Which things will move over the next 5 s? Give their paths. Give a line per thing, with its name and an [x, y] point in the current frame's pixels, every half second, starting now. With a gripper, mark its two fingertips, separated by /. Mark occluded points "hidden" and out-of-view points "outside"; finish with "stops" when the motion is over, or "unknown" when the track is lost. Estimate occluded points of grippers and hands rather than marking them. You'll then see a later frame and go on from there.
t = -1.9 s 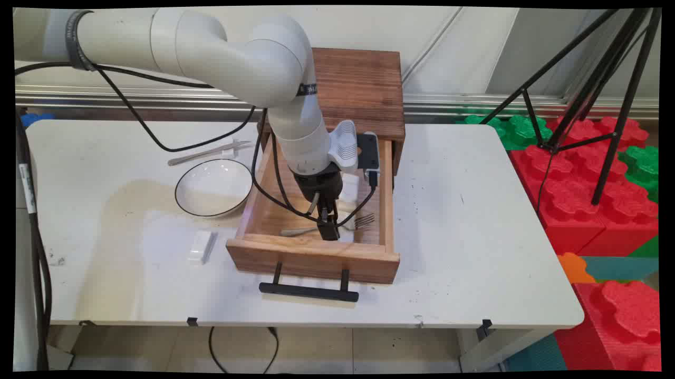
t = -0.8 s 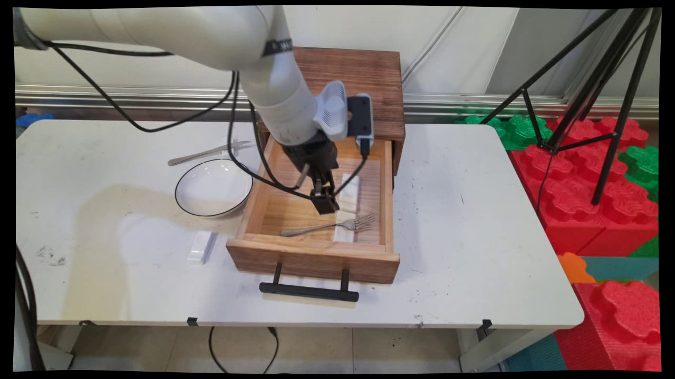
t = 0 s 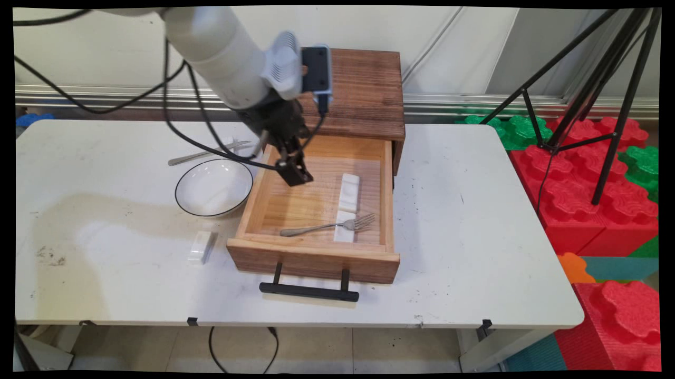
black robot gripper: [297, 184]/[304, 177] [256, 163]/[265, 156] [217, 140]/[229, 135] [209, 124]/[219, 121] [193, 116]/[201, 114] [192, 124]/[196, 121] [190, 132]/[190, 129] [193, 143]/[190, 138] [201, 153]/[199, 147] [210, 157]/[207, 149] [216, 159]/[212, 150]

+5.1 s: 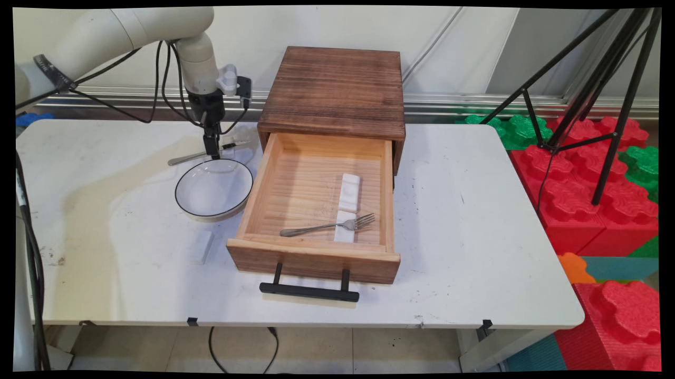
silver table knife: [210, 153] [210, 154] [207, 149] [204, 142] [201, 136] [194, 123] [197, 113] [218, 108] [245, 110] [278, 122] [306, 137]
black robot gripper: [216, 159]/[213, 151] [218, 158]/[216, 151] [216, 153]/[214, 147] [212, 146]/[211, 141] [209, 140]/[208, 135] [200, 127]/[199, 122] [202, 117]/[202, 112] [221, 114]/[221, 109] [247, 116]/[247, 111] [280, 128]/[280, 123] [309, 143]/[309, 138]

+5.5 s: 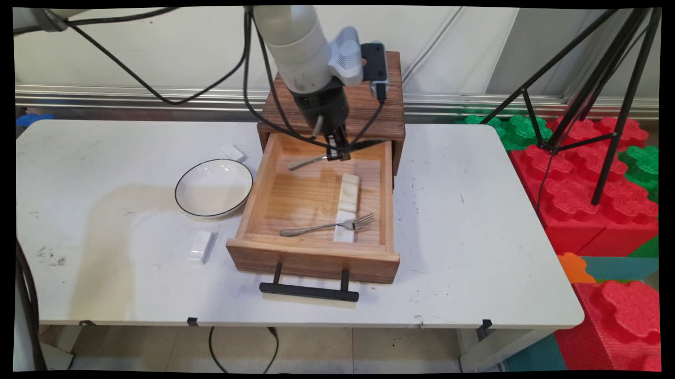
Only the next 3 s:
silver table knife: [336, 154] [335, 161] [334, 168] [333, 175] [330, 180] [329, 186] [327, 197]
black robot gripper: [339, 159]/[339, 154] [337, 166]/[337, 161] [335, 173]/[335, 168] [333, 180]/[333, 175] [331, 186]/[331, 181] [331, 191]/[332, 186] [332, 200]/[333, 192]

